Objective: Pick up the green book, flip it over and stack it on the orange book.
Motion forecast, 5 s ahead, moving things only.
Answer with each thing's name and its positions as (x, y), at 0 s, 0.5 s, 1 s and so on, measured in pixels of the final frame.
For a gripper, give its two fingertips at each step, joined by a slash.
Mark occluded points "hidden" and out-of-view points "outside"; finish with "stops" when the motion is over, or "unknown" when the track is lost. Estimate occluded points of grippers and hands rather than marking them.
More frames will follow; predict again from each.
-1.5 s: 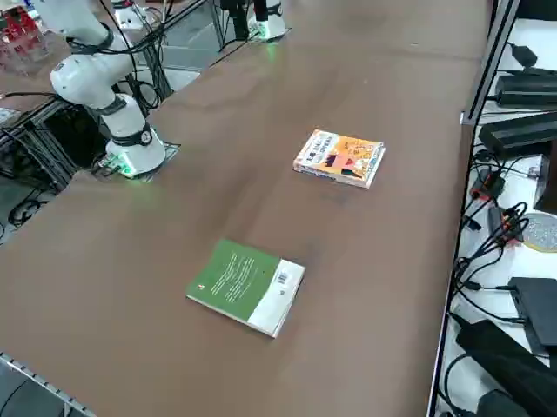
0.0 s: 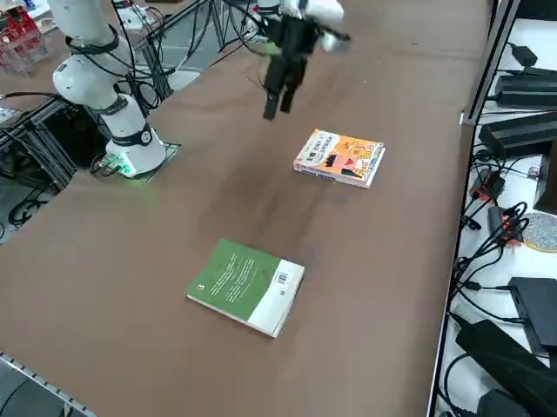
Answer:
green book: (246, 286) (246, 286) (246, 286) (246, 286) (246, 286) (246, 286) (246, 286) (246, 286) (245, 287) (243, 288) (228, 273)
gripper: (268, 119)/(284, 114) (280, 168)/(296, 167) (270, 208)/(284, 214) (265, 227)/(276, 234) (260, 237)/(270, 243) (253, 247)/(262, 253) (251, 252)/(260, 257) (249, 256)/(257, 261) (250, 260)/(254, 262) (250, 259)/(251, 260) (234, 251)/(236, 252)

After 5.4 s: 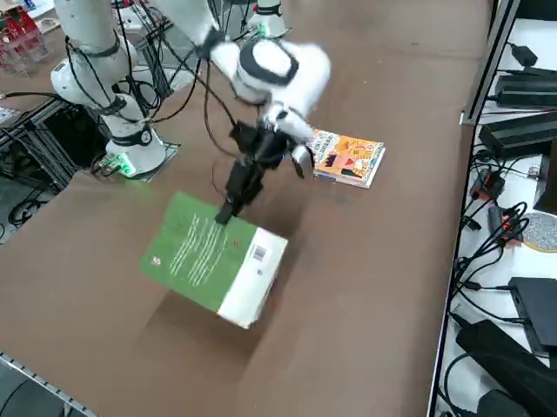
green book: (214, 258) (264, 199) (313, 139) (341, 104) (347, 97) (351, 104) (354, 111) (354, 117) (350, 120) (346, 124) (342, 133)
gripper: (222, 222)/(223, 223) (278, 148)/(279, 148) (323, 100)/(324, 99) (341, 78)/(342, 75) (347, 77)/(349, 73) (356, 81)/(357, 77) (361, 88)/(363, 84) (355, 97)/(356, 93) (348, 104)/(350, 101) (341, 111)/(343, 108) (333, 124)/(334, 120)

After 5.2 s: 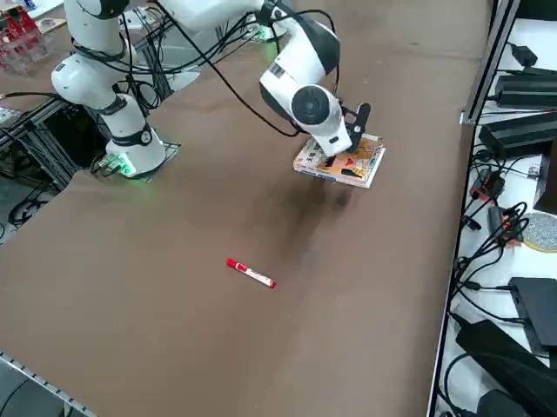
green book: (340, 137) (342, 141) (344, 145) (342, 148) (341, 151) (340, 153) stops
gripper: (334, 130)/(335, 127) (334, 143)/(336, 140) (330, 149)/(332, 146) (326, 153)/(328, 149) (325, 156)/(327, 152) (322, 164)/(330, 145) (325, 168)/(335, 140) (338, 161)/(348, 132) (339, 135)/(350, 107) (317, 106)/(330, 82) (300, 72)/(315, 50)

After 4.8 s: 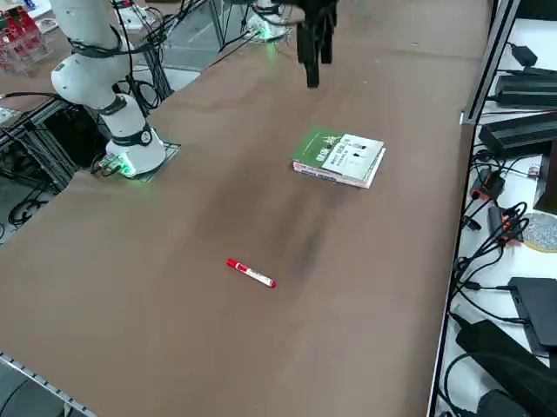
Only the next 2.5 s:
gripper: (312, 87)/(325, 64) (288, 59)/(304, 38) (262, 54)/(282, 33) (258, 54)/(278, 34) (263, 50)/(284, 28) (264, 47)/(285, 26)

